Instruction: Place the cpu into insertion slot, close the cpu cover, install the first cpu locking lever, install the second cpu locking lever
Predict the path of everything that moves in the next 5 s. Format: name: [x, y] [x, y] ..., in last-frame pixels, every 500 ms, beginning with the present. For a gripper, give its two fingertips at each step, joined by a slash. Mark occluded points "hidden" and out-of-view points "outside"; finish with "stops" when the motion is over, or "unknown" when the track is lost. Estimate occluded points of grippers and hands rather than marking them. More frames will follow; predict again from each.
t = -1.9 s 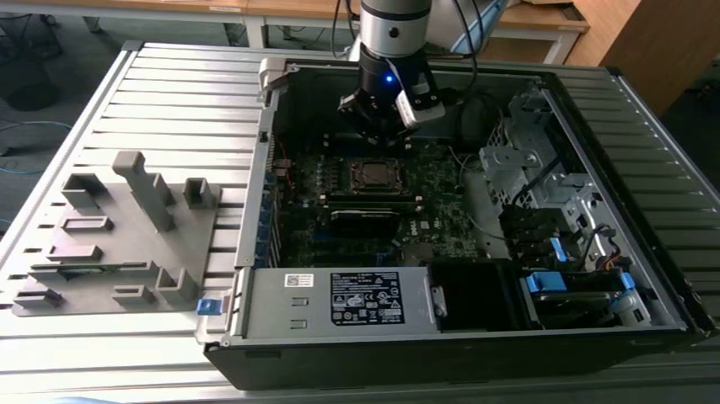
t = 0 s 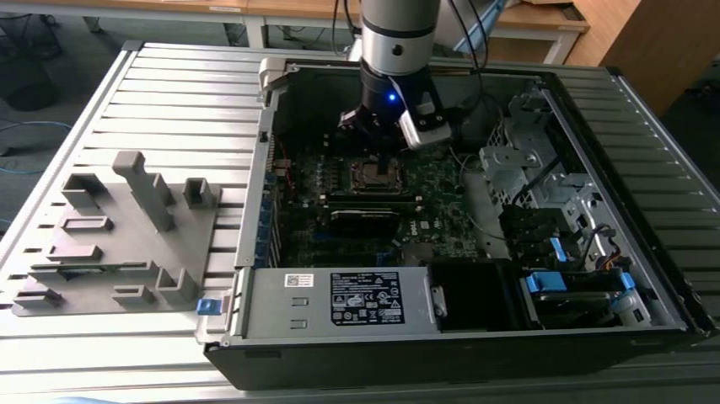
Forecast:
gripper: [384, 167]/[384, 167] [385, 170]/[384, 170] [385, 171]/[384, 171] [380, 171]/[379, 171] [379, 171]/[378, 171] [377, 172]/[377, 172] [372, 173]/[372, 173] stops

